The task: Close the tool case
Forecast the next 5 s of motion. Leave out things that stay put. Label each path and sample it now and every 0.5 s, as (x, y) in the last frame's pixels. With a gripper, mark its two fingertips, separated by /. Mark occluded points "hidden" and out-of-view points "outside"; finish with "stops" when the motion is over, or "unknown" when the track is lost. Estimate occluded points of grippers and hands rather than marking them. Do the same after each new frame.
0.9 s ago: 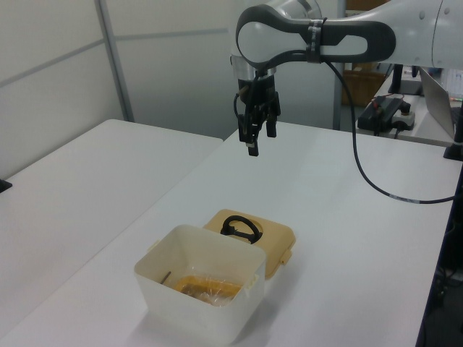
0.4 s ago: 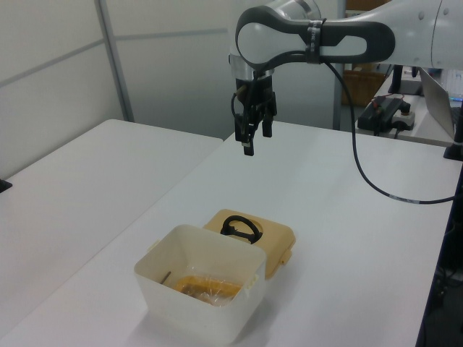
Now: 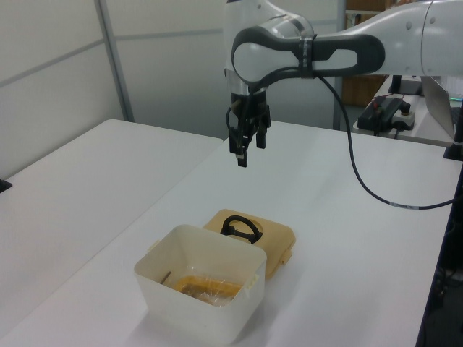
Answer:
tan lid with black handle: (243, 244) (243, 244) (243, 244) (243, 244) (243, 244) (243, 244) (242, 239) (244, 218) (243, 199) (229, 209) (215, 232)
gripper: (261, 149)/(244, 166) (254, 177)/(237, 194) (249, 196)/(231, 214) (251, 203)/(234, 222) (252, 211)/(237, 228) (246, 224)/(241, 230) (244, 222)/(242, 224) (249, 194)/(247, 196) (248, 176)/(246, 178) (234, 186)/(231, 188) (217, 209)/(214, 211)

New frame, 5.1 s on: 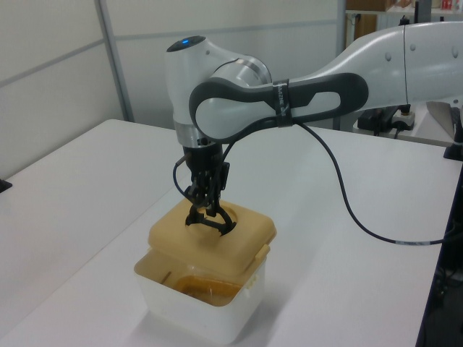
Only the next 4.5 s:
tan lid with black handle: (213, 236) (206, 259) (203, 262) stops
gripper: (215, 212)/(213, 214) (208, 234)/(206, 237) (205, 237)/(202, 240) (210, 234)/(196, 249) (214, 208)/(190, 233) (246, 161)/(223, 183) (268, 139)/(246, 158) (285, 127)/(263, 143) (288, 126)/(266, 142) (288, 132)/(265, 149)

